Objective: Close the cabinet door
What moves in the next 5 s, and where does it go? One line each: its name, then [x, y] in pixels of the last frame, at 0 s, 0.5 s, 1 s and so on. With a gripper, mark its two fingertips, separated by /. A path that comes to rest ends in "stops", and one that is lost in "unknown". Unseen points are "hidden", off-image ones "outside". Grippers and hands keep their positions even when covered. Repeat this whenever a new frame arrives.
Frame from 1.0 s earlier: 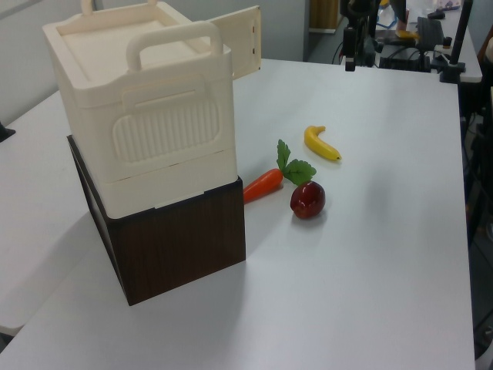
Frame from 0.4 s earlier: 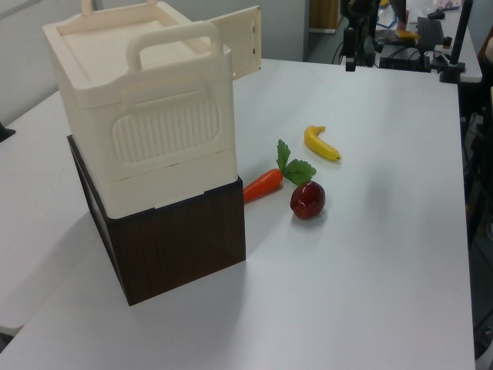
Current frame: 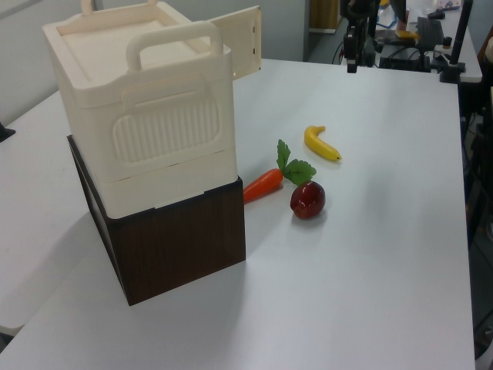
cream cabinet door: [221, 51] [221, 51] [221, 51] [221, 51] [221, 51] [221, 51] [229, 55] [234, 59] [233, 69] [212, 82] [204, 84]
gripper: [357, 64]/[353, 73] [354, 69]/[354, 70] [327, 47]/[327, 47] outside outside [235, 2]/[235, 3] [248, 5]/[248, 5] [262, 17]/[262, 17] [256, 37]/[255, 37] [248, 62]/[248, 62] [248, 64]/[248, 64]

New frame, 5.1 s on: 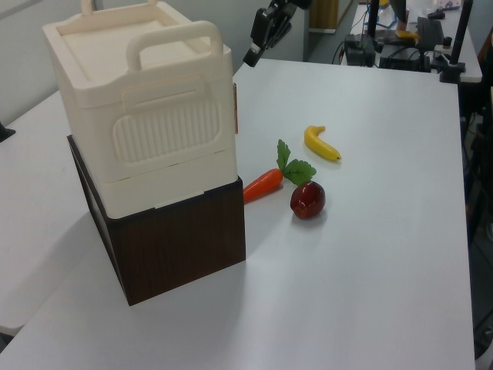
gripper: [248, 65]/[248, 65] [234, 68]/[234, 68] [221, 73]/[221, 73] [217, 68]/[216, 68] [216, 69]/[216, 69] [214, 71]/[214, 71] [214, 71]/[214, 71] [219, 74]/[219, 74] [222, 75]/[221, 75] [262, 74]/[262, 74] [318, 66]/[317, 66]

